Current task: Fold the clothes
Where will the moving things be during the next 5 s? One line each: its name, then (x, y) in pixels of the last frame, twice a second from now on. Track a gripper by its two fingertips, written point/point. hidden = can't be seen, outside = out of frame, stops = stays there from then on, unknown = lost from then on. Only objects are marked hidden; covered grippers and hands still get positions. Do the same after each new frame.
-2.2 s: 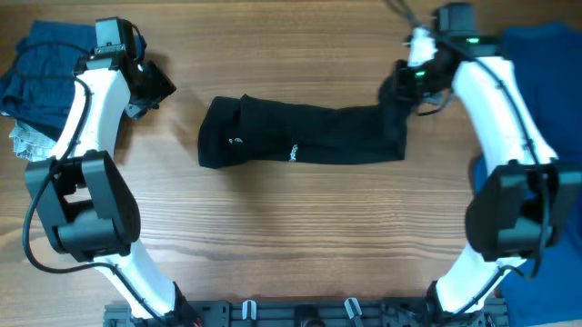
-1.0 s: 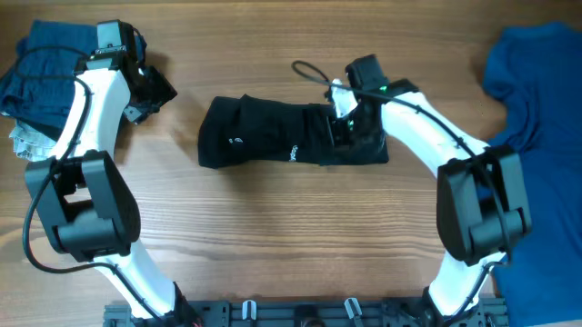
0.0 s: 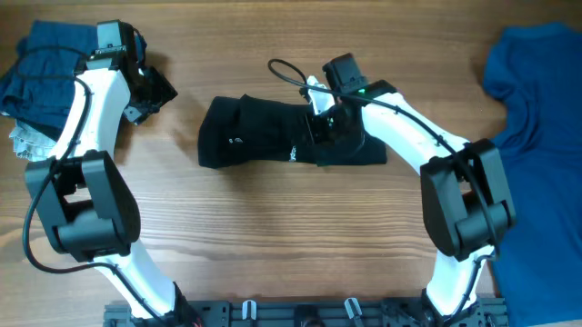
black garment: (294, 132) (294, 132) (294, 132) (294, 132) (323, 127) (340, 120) (321, 122) (293, 130) (286, 134) stops
robot's left gripper: (147, 111)/(168, 96) (148, 113)/(168, 98) (148, 115)/(169, 100) (148, 119)/(170, 103) (148, 119)/(170, 103) (148, 118)/(170, 102) (147, 116)/(170, 99) (159, 106)/(163, 103) (168, 106)/(175, 101) (229, 102)/(253, 91) (269, 108)/(277, 107)
robot's right gripper: (296, 140)/(306, 138) (306, 107)/(316, 105) (387, 90)/(409, 93) (373, 132)/(390, 133) (375, 128)/(376, 128) (440, 87)/(440, 87) (335, 98)/(336, 98) (282, 121)/(283, 120) (242, 138)/(269, 128) (338, 76)/(371, 76) (344, 90)/(367, 89)

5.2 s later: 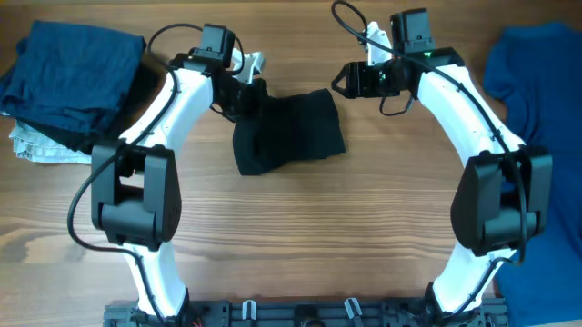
black garment: (286, 131) (268, 133) (258, 135) stops
robot's left gripper: (271, 110)/(273, 110) (240, 113)/(244, 113) (225, 129)/(227, 129) (202, 113)/(225, 109) (243, 113)/(245, 112) (243, 102)/(246, 102) (247, 134)/(251, 133) (241, 104)/(241, 103) (229, 96)/(229, 96) (189, 144)/(227, 118) (216, 164)/(254, 146)
robot's right gripper: (336, 84)/(358, 83) (316, 83)/(316, 83) (272, 97)/(272, 97) (271, 93)/(272, 93) (272, 127)/(272, 127) (280, 149)/(280, 149) (288, 126)/(289, 126) (289, 87)/(289, 87) (284, 101)/(287, 100) (372, 87)/(410, 98) (390, 91)/(430, 102)

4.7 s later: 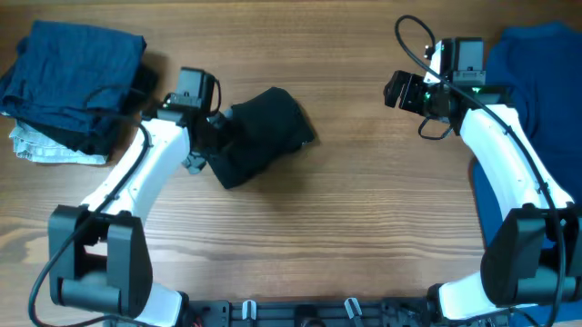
black garment: (256, 135) (258, 135) (260, 135) (260, 135) (262, 133) (263, 126) (215, 79) (102, 30) (61, 45) (70, 66) (69, 67)
robot's left gripper: (205, 159)/(240, 135) (220, 169)/(256, 152) (234, 164)/(250, 157) (223, 158)/(260, 141) (222, 161)/(258, 145) (243, 148)/(244, 148) (238, 90)/(239, 89) (48, 14)/(50, 13) (64, 43)/(66, 42) (41, 88)/(63, 52) (36, 93)/(36, 93)

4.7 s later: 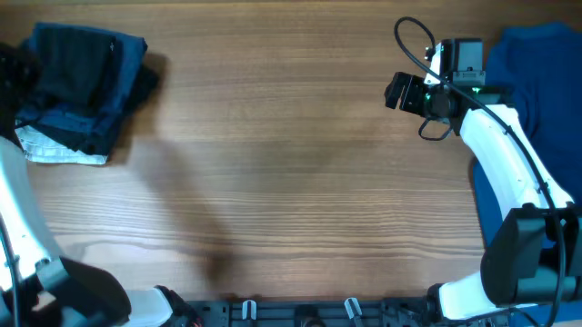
robot's left gripper: (26, 53)/(29, 49) (36, 95)/(36, 95) (50, 50)/(50, 50) (91, 53)/(113, 17) (91, 53)/(113, 17) (92, 53)/(113, 17) (92, 53)/(113, 17) (92, 53)/(113, 17) (92, 53)/(113, 17) (120, 98)/(143, 59) (97, 172)/(142, 148)
robot's right gripper: (390, 91)/(430, 102) (390, 91)/(430, 102) (390, 91)/(430, 102) (390, 91)/(430, 102) (429, 80)/(486, 79) (480, 212)/(543, 195) (434, 157)/(480, 155) (415, 166)/(461, 165) stops

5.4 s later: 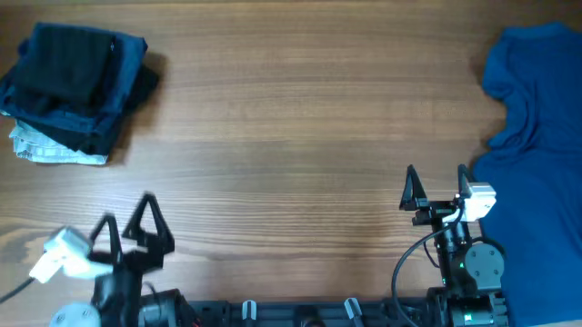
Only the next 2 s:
robot's left gripper: (112, 219)/(152, 199) (111, 175)/(154, 161) (125, 181)/(170, 170) stops

